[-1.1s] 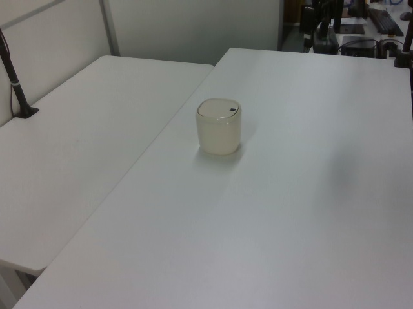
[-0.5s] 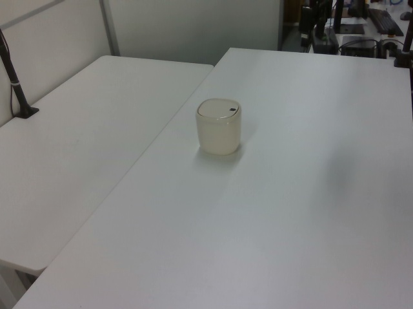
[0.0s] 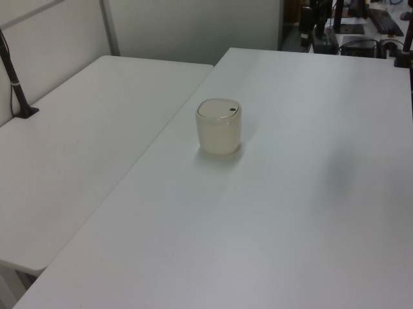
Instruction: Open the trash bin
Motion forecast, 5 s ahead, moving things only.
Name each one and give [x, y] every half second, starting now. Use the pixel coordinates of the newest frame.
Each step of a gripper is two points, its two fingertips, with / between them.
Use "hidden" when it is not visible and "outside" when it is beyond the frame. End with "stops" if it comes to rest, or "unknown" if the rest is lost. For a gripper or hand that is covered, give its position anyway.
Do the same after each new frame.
gripper: [318, 37]/[305, 47] [318, 37]/[305, 47] [318, 37]/[305, 47] [315, 38]/[307, 49] [286, 44]/[278, 51] [243, 66]/[243, 66] [228, 92]/[228, 92] [226, 100]/[226, 101] [225, 110]/[225, 110] [225, 110]/[224, 110] [226, 87]/[226, 87]

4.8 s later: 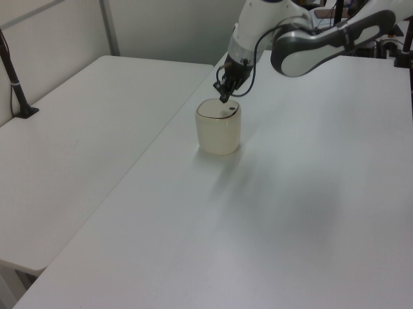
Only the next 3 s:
gripper: [223, 100]/[223, 100] [235, 72]/[235, 72] [242, 70]/[242, 70] [245, 72]/[245, 72] [264, 63]/[264, 63] [300, 49]/[287, 56] [315, 40]/[296, 52]

